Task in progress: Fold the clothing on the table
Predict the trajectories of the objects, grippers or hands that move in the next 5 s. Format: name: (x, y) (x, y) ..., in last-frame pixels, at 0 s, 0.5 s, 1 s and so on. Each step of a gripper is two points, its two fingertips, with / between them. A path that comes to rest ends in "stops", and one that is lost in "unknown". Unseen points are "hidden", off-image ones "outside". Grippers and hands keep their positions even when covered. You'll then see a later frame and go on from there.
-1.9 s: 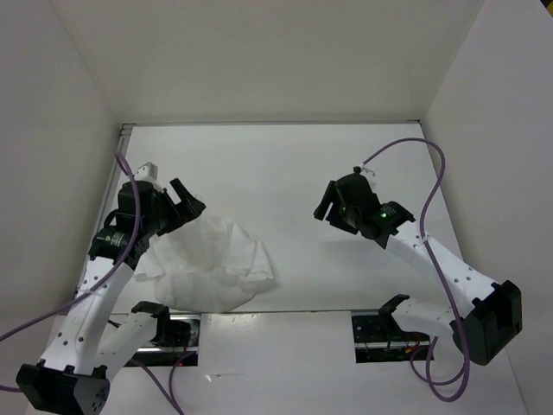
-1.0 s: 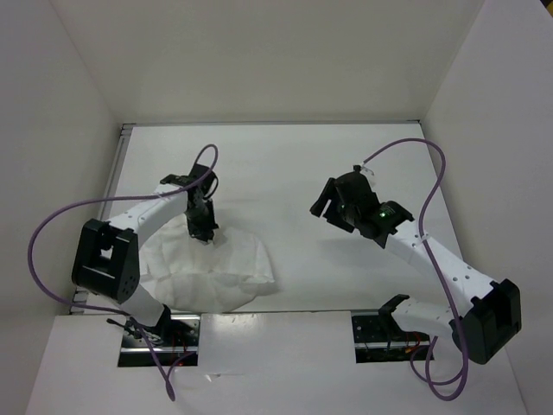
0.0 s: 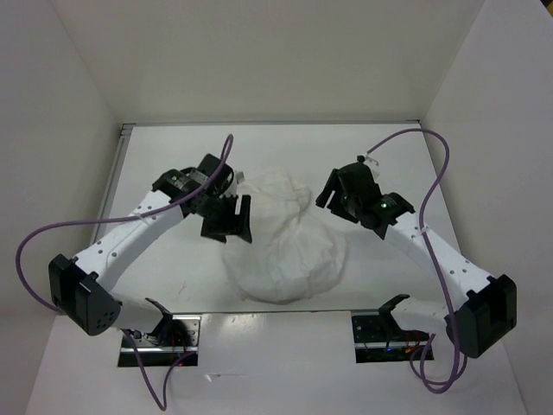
white pleated skirt: (279, 243) (279, 243) (279, 243) (279, 243) (279, 243) (279, 243) (279, 243) (279, 243) (279, 243) (278, 242) (289, 208)
robot's left gripper: (227, 240)/(250, 240) (250, 187)/(270, 185) (240, 196)/(261, 194) (228, 204)/(249, 202) (218, 187)/(241, 187) (247, 193)/(265, 204) (278, 193)/(287, 205) (280, 198)/(287, 209) (281, 206)/(283, 210) (284, 197)/(284, 197) (280, 131)/(280, 131)
robot's right gripper: (319, 199)/(339, 209) (295, 198)/(310, 201) (287, 192)/(297, 196) (276, 185)/(277, 185) (238, 190)/(239, 190) (357, 141)/(361, 145) (369, 161)/(373, 165) (368, 162)/(373, 167) (367, 163)/(371, 167) (368, 163)/(372, 167) (367, 169)/(371, 173)

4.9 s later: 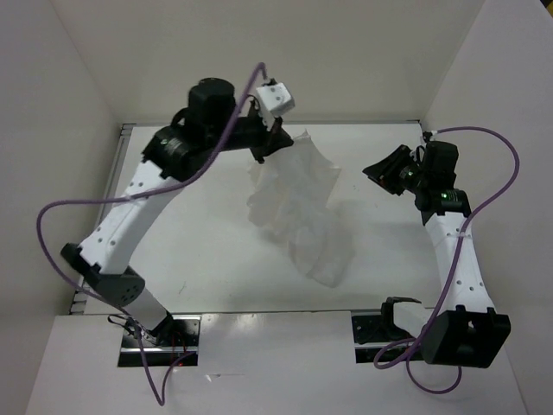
white pleated skirt: (298, 206) (251, 216) (236, 223) (221, 230) (218, 231) (257, 245) (265, 247) (268, 247) (270, 245) (279, 139) (279, 171)
robot's left gripper: (292, 140)/(292, 140) (247, 119)/(247, 119) (223, 169)/(223, 169) (221, 175)/(221, 175) (219, 174)/(219, 174) (217, 188)/(217, 188) (217, 192)/(217, 192) (217, 194)/(217, 194) (219, 194)/(219, 194) (214, 91)/(214, 91) (225, 199)/(225, 199)
robot's right gripper: (365, 169)/(370, 174) (369, 168)/(373, 172) (354, 174)/(359, 178) (294, 204)/(300, 207) (283, 213)/(287, 215) (316, 196)/(316, 196) (318, 184)/(327, 187) (305, 193)/(311, 196) (297, 193)/(297, 193) (336, 90)/(336, 90) (331, 198)/(331, 198)

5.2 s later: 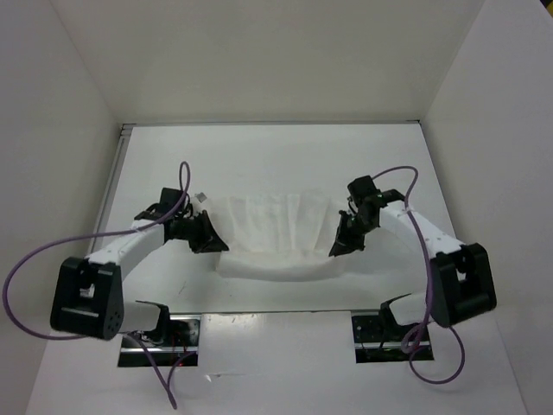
white pleated skirt: (276, 237) (283, 167) (290, 96) (272, 217) (280, 245) (285, 229) (287, 220) (284, 212) stops
robot's left gripper: (227, 247)/(227, 247) (231, 202)/(231, 202) (219, 87)/(219, 87) (224, 227)/(224, 227) (223, 243)/(223, 243) (232, 196)/(232, 196) (231, 193)/(231, 193) (219, 193)/(235, 185) (191, 181)/(214, 168) (206, 229)/(227, 216) (220, 226)/(226, 221)
robot's right gripper: (331, 254)/(331, 254) (336, 207)/(336, 207) (350, 79)/(350, 79) (326, 246)/(326, 246) (333, 264)/(333, 264) (336, 219)/(336, 219) (332, 202)/(332, 202) (335, 189)/(344, 193) (315, 177)/(324, 181) (301, 215)/(306, 217) (300, 216)/(305, 218)

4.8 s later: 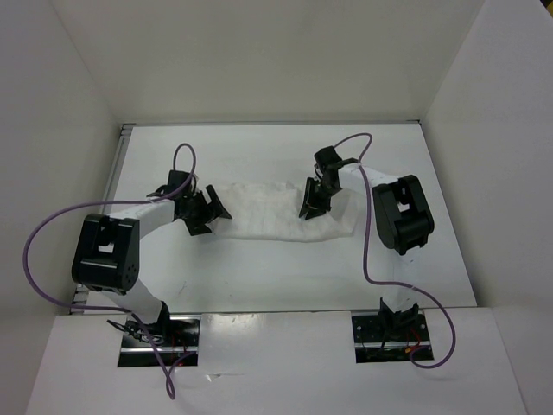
white pleated skirt: (283, 211) (283, 211) (284, 211) (287, 211) (295, 209) (295, 209) (296, 210) (300, 213) (301, 212) stops
robot's left gripper: (211, 230)/(230, 217) (228, 224)/(228, 224) (226, 218)/(226, 218) (242, 196)/(242, 196) (256, 197)/(256, 197) (257, 192)/(257, 192) (299, 205)/(299, 205) (319, 211)/(326, 210) (325, 192)/(339, 188) (256, 185)/(270, 180) (247, 211)/(262, 207)
robot's right gripper: (300, 216)/(305, 218) (301, 214)/(307, 216) (282, 226)/(282, 226) (274, 231)/(274, 231) (276, 212)/(282, 214) (333, 206)/(340, 210) (326, 219)/(331, 221) (321, 218)/(325, 221) (343, 187)/(349, 190) (319, 208)/(324, 210) (335, 229)/(339, 232)

